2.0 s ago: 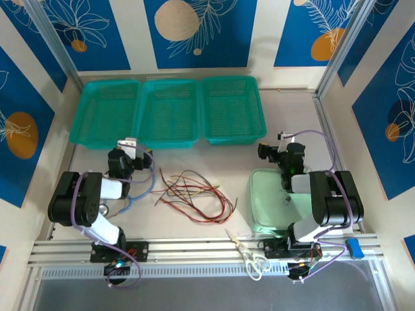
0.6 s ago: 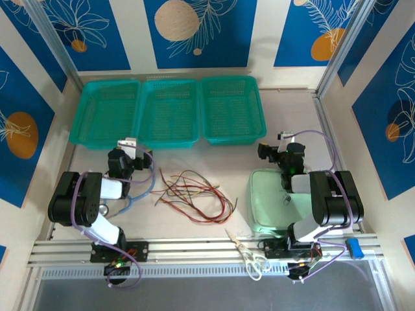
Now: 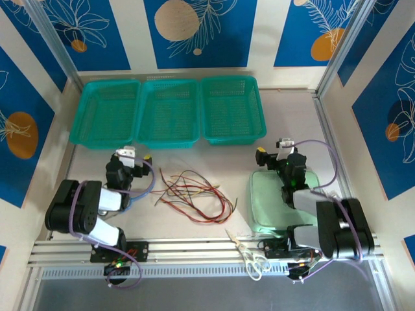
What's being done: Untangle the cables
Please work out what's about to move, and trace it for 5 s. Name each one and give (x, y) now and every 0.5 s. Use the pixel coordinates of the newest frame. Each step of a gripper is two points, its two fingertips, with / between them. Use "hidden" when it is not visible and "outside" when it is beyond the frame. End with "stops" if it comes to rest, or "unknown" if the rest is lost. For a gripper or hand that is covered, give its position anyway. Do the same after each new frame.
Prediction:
red cable: (196, 200) (196, 200) (196, 200) (196, 200) (196, 200) (196, 200) (196, 200) (197, 199) (198, 198) (200, 197) (202, 189)
red cable: (198, 201) (198, 201) (198, 201) (198, 201) (198, 201) (198, 201) (198, 201) (198, 200) (199, 199) (201, 197) (203, 189)
robot's left gripper: (125, 153)/(147, 155) (107, 137)/(133, 135) (115, 164)/(138, 157) (128, 186)/(148, 177) (136, 195)/(153, 183) (135, 195)/(150, 181) (131, 194)/(144, 179) (129, 190)/(142, 175) (125, 184)/(139, 170) (129, 184)/(142, 171) (155, 167)/(160, 162)
robot's right gripper: (262, 148)/(284, 146) (263, 150)/(288, 147) (209, 179)/(227, 163) (187, 194)/(191, 189) (174, 204)/(178, 200) (170, 204)/(173, 200) (169, 205)/(172, 202) (169, 205)/(171, 203) (170, 195)/(171, 195) (176, 193)/(176, 193) (184, 166)/(184, 166)

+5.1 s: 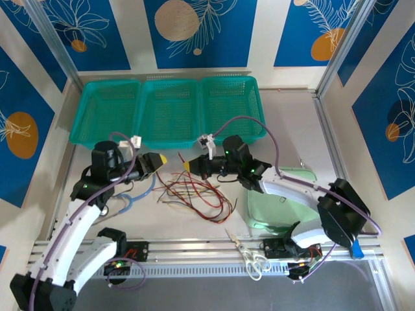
red cable: (203, 187) (207, 179) stops
red cable: (204, 187) (208, 180) stops
robot's left gripper: (162, 163)/(166, 160) (188, 143)/(190, 142) (199, 143)/(200, 142) stops
robot's right gripper: (186, 164)/(186, 164) (200, 153)/(200, 153) (205, 150)/(205, 150) (203, 150)/(204, 150) (203, 150)/(203, 150) (203, 149)/(203, 149) (201, 150)/(201, 150) (200, 152)/(200, 152) (200, 153)/(203, 151) (210, 144)/(213, 143) (205, 142)/(207, 141)

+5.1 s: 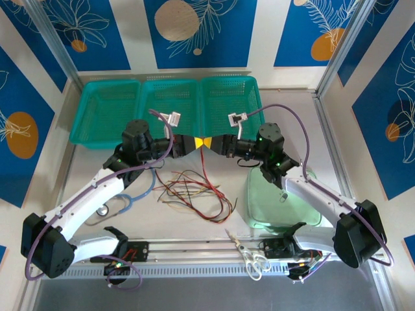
red cable: (209, 178) (209, 178) (209, 177) (209, 172) (209, 159) (214, 123) (233, 98) (253, 73) (272, 83) (329, 114) (325, 106)
red cable: (209, 178) (209, 178) (209, 178) (208, 174) (206, 162) (194, 124) (176, 95) (158, 67) (136, 74) (101, 80) (101, 85)
robot's left gripper: (202, 142)/(202, 142) (202, 141)/(202, 141) (202, 142)/(202, 142) (202, 143)/(202, 143) (197, 120)/(197, 120) (181, 75)/(181, 75) (111, 44)/(111, 44) (58, 39)/(58, 39) (36, 54)/(36, 54) (33, 60)/(33, 60) (67, 19)/(67, 18)
robot's right gripper: (204, 141)/(206, 140) (204, 137)/(206, 137) (203, 136)/(204, 136) (205, 136)/(205, 136) (231, 120)/(231, 120) (257, 95)/(257, 95) (305, 72)/(305, 72) (359, 65)/(359, 65) (376, 73)/(376, 73) (404, 100)/(404, 100) (364, 69)/(364, 70)

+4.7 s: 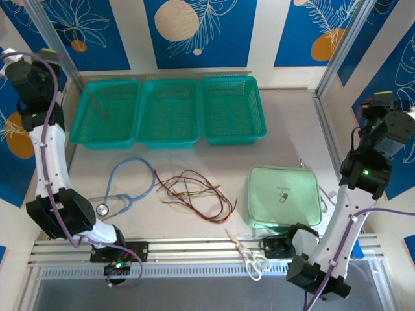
red cable: (361, 133) (301, 88) (275, 71) (261, 80) (240, 94) (219, 109) (221, 116) (222, 119) (225, 119) stops
red cable: (82, 85) (113, 86) (134, 83) (149, 81) (163, 81) (178, 82) (192, 79) (198, 77) (203, 77) (204, 71) (211, 76)
robot's left gripper: (51, 52)/(51, 52) (72, 10)/(72, 10) (100, 9)/(101, 9) (116, 8)/(116, 8) (124, 2)/(124, 2) (152, 3)/(152, 3) outside outside outside outside outside
robot's right gripper: (388, 94)/(388, 95) (357, 35)/(357, 35) outside outside (262, 27)/(263, 27) (247, 85)/(247, 85) (245, 110)/(245, 110) (245, 118)/(245, 118) (242, 118)/(250, 121) (246, 97)/(258, 103) (256, 119)/(268, 126)

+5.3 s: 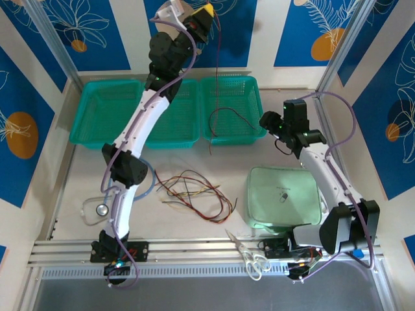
red cable: (216, 82) (220, 81) (207, 67) (213, 80) (218, 77) (225, 69) (238, 73) (238, 97) (235, 114) (234, 115) (231, 120)
robot's left gripper: (210, 7)/(210, 6) (209, 5)/(209, 5) outside (217, 21)/(218, 21) outside outside (214, 19)/(215, 18) (228, 69)/(228, 69) (226, 84)/(227, 84) (227, 82)/(227, 82) (228, 114)/(228, 114)
robot's right gripper: (266, 120)/(277, 127) (270, 120)/(281, 127) (270, 120)/(281, 127) (274, 125)/(284, 132) (231, 118)/(247, 118) (217, 82)/(224, 81) (232, 66)/(233, 66) (233, 100)/(239, 102) (231, 108)/(249, 113) (239, 129)/(257, 136) (252, 135)/(269, 144)

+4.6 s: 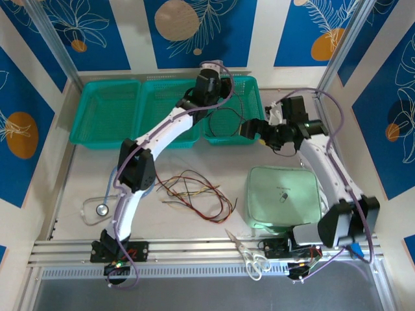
robot's left gripper: (228, 82)/(229, 82) (227, 120)/(227, 120) (220, 109)/(236, 110) (186, 113)/(206, 113) (154, 172)/(169, 170) (145, 192)/(155, 187) (146, 195)/(154, 188) (147, 195)/(154, 188) (146, 194)/(154, 188) (144, 179)/(152, 174) (144, 180)/(155, 173)
robot's right gripper: (242, 133)/(260, 141) (252, 136)/(269, 146) (252, 138)/(270, 147) (236, 168)/(255, 172) (219, 193)/(230, 191) (187, 207)/(193, 200) (179, 215)/(182, 207) (181, 215)/(183, 209) (183, 211)/(183, 211) (179, 203)/(180, 203) (183, 211)/(185, 202)

